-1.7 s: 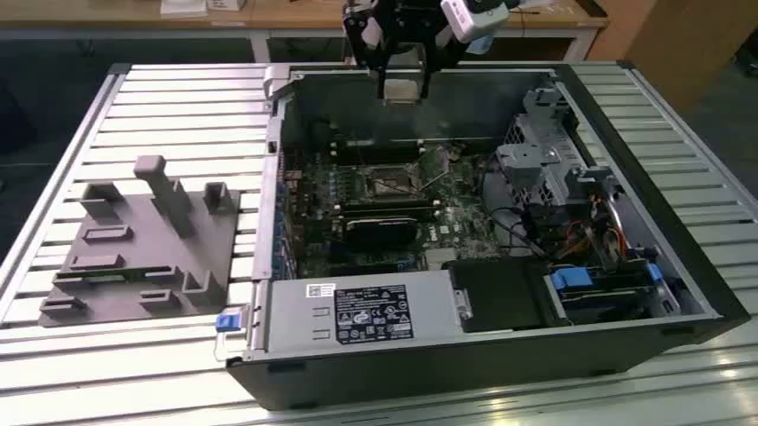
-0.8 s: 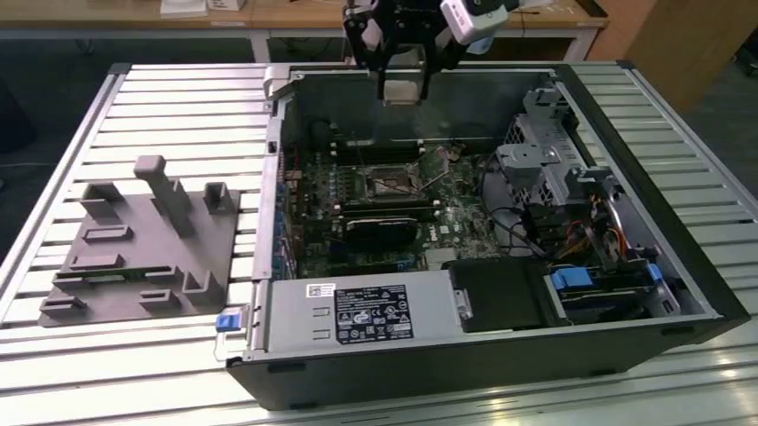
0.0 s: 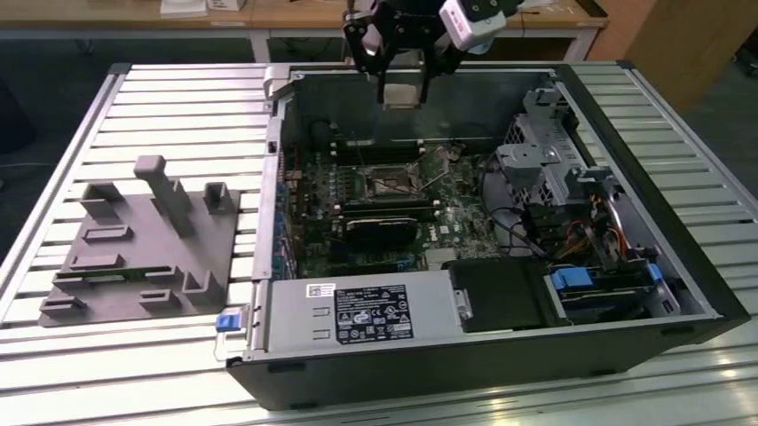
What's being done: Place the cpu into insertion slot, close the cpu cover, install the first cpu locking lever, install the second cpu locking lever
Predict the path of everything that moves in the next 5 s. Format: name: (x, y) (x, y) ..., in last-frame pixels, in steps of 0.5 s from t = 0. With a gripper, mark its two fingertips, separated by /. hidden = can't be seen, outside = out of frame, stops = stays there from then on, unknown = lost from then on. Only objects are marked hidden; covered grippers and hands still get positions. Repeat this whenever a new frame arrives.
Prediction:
square silver CPU: (400, 95) (400, 98) (400, 102) (399, 106) (399, 110) (398, 115) (398, 120) (397, 125) (397, 130) (396, 135) (396, 140)
gripper: (417, 111)/(383, 112) (417, 114)/(383, 114) (417, 116)/(383, 117) (416, 120)/(382, 120) (415, 125)/(382, 125) (415, 130)/(382, 130) (414, 134)/(381, 135) (413, 139)/(381, 140) (412, 143)/(381, 144) (412, 148)/(381, 148) (411, 152)/(381, 153)

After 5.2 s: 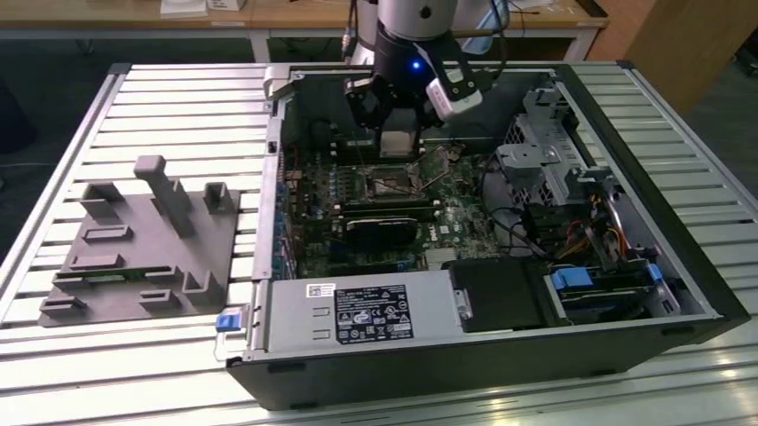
square silver CPU: (396, 142) (396, 147) (396, 152) (396, 156) (395, 158) stops
gripper: (411, 154)/(381, 155) (411, 158)/(381, 159) (410, 163)/(381, 164) (410, 167)/(381, 168) (409, 170)/(380, 171) stops

